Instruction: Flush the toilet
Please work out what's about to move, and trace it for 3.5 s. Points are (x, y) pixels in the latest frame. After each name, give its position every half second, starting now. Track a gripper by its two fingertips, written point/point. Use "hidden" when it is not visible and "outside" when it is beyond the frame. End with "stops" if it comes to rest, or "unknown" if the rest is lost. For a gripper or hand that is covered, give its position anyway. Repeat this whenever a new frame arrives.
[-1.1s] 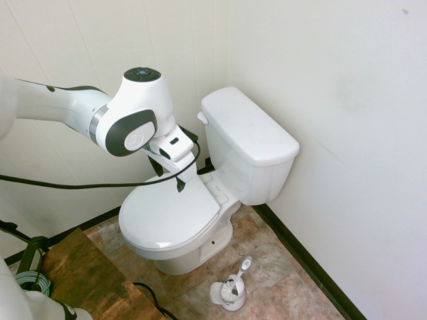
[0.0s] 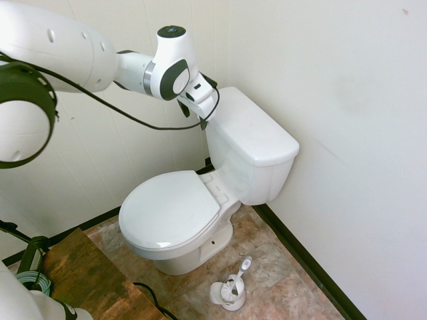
robot gripper: (187, 117)/(203, 130) (195, 101)/(210, 113) (190, 100)/(204, 112) (191, 104)/(205, 116) (195, 107)/(203, 113) (198, 111)/(201, 113) (198, 116)/(200, 118) (199, 119)/(200, 120)

